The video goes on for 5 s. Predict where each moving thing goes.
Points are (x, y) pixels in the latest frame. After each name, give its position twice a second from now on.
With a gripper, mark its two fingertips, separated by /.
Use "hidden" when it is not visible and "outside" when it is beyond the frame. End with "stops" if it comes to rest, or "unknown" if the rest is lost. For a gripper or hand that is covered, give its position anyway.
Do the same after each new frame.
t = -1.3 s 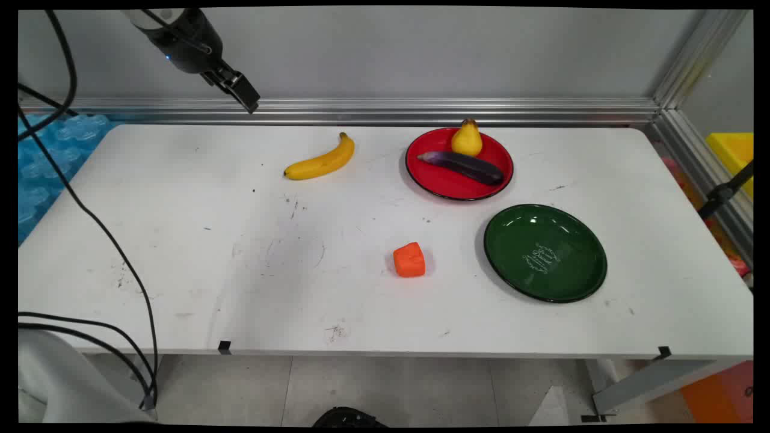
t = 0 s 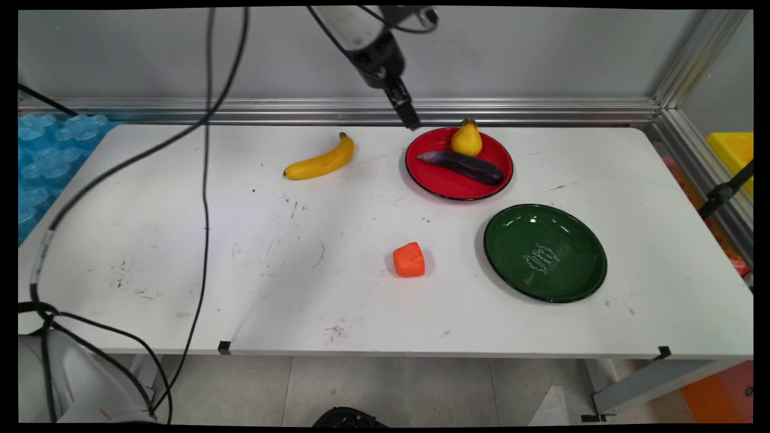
purple eggplant: (464, 166) (464, 166) (464, 166) (464, 166) (464, 166) (464, 168) (463, 164) (447, 165) (421, 174) (394, 182) (390, 198)
robot gripper: (414, 130)/(417, 121) (438, 147)/(440, 137) (451, 163)/(452, 149) (459, 176)/(461, 159) (465, 185)/(468, 165) (470, 183)/(472, 167) (472, 175)/(473, 161) (456, 176)/(457, 163) (430, 186)/(432, 171) (405, 195)/(406, 180) (402, 211)/(403, 196)

